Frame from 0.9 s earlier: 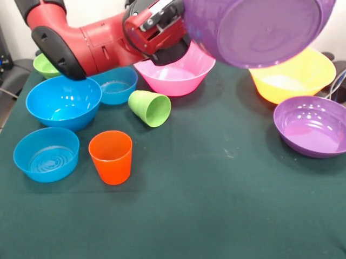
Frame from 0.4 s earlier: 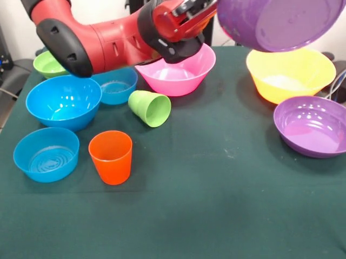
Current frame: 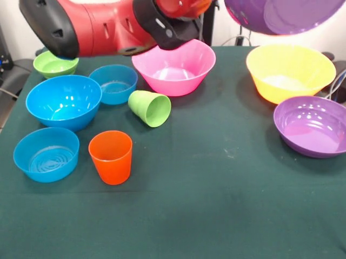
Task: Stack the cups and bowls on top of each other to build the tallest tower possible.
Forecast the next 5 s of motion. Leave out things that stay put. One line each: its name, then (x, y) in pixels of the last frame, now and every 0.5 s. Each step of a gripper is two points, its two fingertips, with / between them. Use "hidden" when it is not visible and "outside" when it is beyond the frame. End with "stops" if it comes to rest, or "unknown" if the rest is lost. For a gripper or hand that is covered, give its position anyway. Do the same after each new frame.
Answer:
deep purple bowl: (285, 0) hidden hidden hidden (257, 0) (257, 0) (251, 7) (250, 29) (241, 49) (232, 73) (220, 101)
gripper: outside outside outside outside outside outside outside outside (214, 19)/(214, 19) (206, 38)/(206, 38) (191, 72)/(191, 72)

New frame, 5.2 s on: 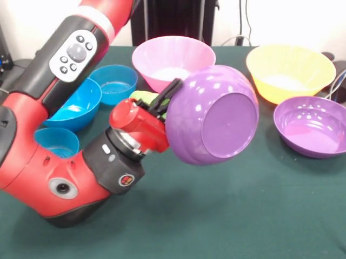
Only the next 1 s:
deep purple bowl: (212, 115) (201, 119) (193, 122)
gripper: (183, 84)/(183, 84) (163, 88)/(163, 88) (162, 87)/(162, 87)

